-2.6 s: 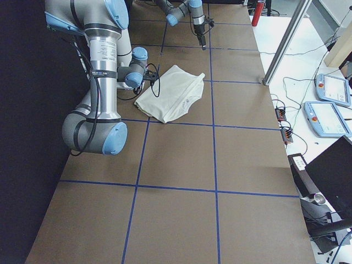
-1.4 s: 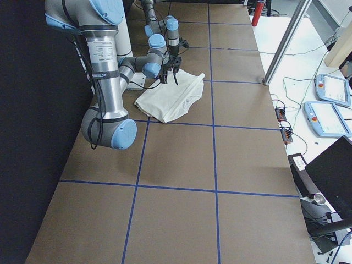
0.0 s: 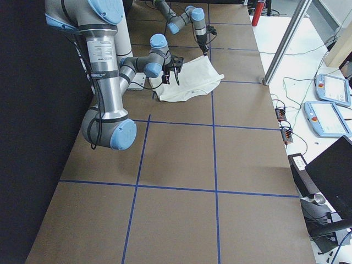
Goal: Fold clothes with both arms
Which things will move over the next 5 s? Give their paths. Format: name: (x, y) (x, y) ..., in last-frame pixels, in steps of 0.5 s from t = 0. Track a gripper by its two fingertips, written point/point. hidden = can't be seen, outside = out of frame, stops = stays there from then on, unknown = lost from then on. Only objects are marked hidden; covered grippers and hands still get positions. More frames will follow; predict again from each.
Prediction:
cream folded shirt: (187, 81) (192, 80) (198, 78) stops
robot's left gripper: (205, 56)/(205, 56) (226, 63)/(226, 63) (229, 62)/(231, 65) (225, 51)/(228, 56) (212, 39)/(214, 43) (205, 34)/(206, 38) (204, 34)/(206, 38) (204, 35)/(206, 38) (204, 35)/(205, 39) (202, 37)/(204, 41) (201, 38)/(202, 42)
robot's right gripper: (173, 72)/(169, 84) (174, 74)/(170, 86) (175, 75)/(171, 87) (179, 76)/(176, 87) (181, 75)/(179, 84) (180, 75)/(179, 83) (174, 79)/(173, 86) (171, 82)/(170, 89) (170, 83)/(169, 89) (170, 89)/(169, 95) (176, 87)/(176, 94)

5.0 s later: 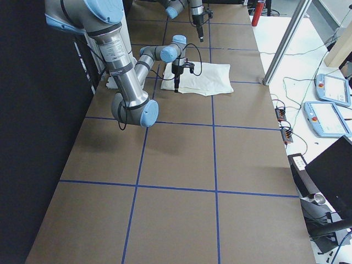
robot's left gripper: (200, 39)/(202, 43) (183, 50)/(186, 54) (169, 59)/(173, 63) (169, 62)/(171, 64) (170, 63)/(170, 63) (168, 61)/(168, 61) stops
robot's right gripper: (176, 86)/(176, 93) (178, 73)/(178, 82) (178, 68)/(177, 78) (178, 68)/(177, 78) (177, 68)/(177, 78) (169, 67)/(166, 77) (166, 73)/(160, 82) (168, 77)/(162, 86) (171, 79)/(164, 87) (171, 81)/(164, 89) (170, 81)/(163, 89)

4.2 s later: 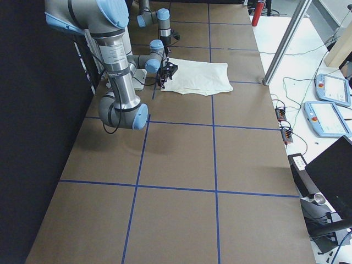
cream folded shirt: (197, 77) (197, 77) (197, 77) (197, 77) (196, 77) (196, 77) (194, 76) (188, 76) (192, 76) (201, 76) (208, 76)
robot's left gripper: (167, 61)/(167, 61) (167, 61)/(167, 61) (167, 61)/(167, 61) (167, 61)/(167, 61) (167, 62)/(167, 62) (167, 62)/(167, 62) (161, 60)/(161, 60) (153, 60)/(153, 60) (164, 55)/(164, 55) (194, 56)/(194, 56) (210, 57)/(210, 57)
robot's right gripper: (171, 80)/(164, 88) (170, 81)/(164, 89) (170, 82)/(163, 89) (170, 82)/(164, 89) (168, 85)/(166, 88) (168, 84)/(168, 85) (164, 84)/(164, 85) (157, 82)/(157, 83) (175, 76)/(175, 76) (205, 74)/(204, 74) (217, 77)/(216, 78)

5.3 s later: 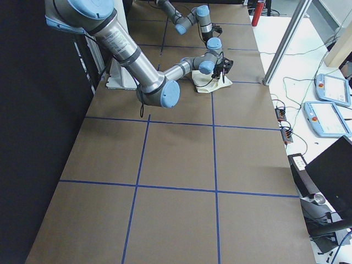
robot's left gripper: (211, 56)/(211, 56) (213, 55)/(213, 55) (215, 54)/(216, 54) (217, 47)/(221, 50) (206, 55)/(210, 55) (204, 58)/(208, 58) (204, 59)/(208, 59) (204, 60)/(208, 60) (202, 63)/(206, 63) (194, 64)/(197, 64) (184, 65)/(187, 65)
robot's right gripper: (219, 78)/(219, 79) (221, 77)/(221, 77) (226, 76)/(224, 78) (231, 70)/(226, 80) stops

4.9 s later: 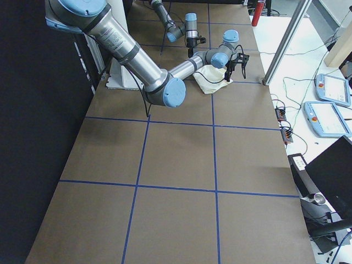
robot's left gripper: (186, 65)/(188, 65) (189, 57)/(190, 57) (206, 39)/(207, 39) (215, 25)/(215, 27) (217, 22)/(217, 24) (218, 21)/(218, 23) (219, 20)/(219, 21) (220, 18)/(220, 20) (220, 17)/(221, 19) (220, 17)/(221, 19) (225, 8)/(224, 12)
robot's right gripper: (232, 71)/(228, 81) (228, 68)/(224, 78) (215, 68)/(214, 77) (206, 68)/(209, 75) (207, 67)/(212, 74) (209, 67)/(214, 73) (214, 62)/(219, 69) (215, 61)/(220, 68) (212, 63)/(217, 70) (215, 58)/(219, 66) (229, 57)/(232, 65)

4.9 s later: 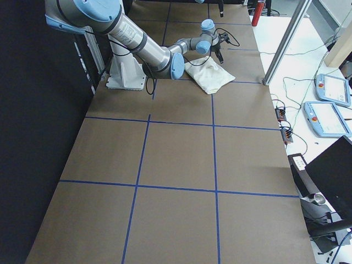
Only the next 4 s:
robot's left gripper: (224, 10)/(224, 13) outside/(224, 1) outside outside outside outside stops
robot's right gripper: (226, 55)/(229, 62) (242, 84)/(249, 93) (243, 116)/(249, 132) (228, 146)/(232, 163) (210, 166)/(212, 184) (204, 170)/(203, 190) (199, 160)/(198, 180) (196, 159)/(195, 179) (195, 160)/(194, 179)

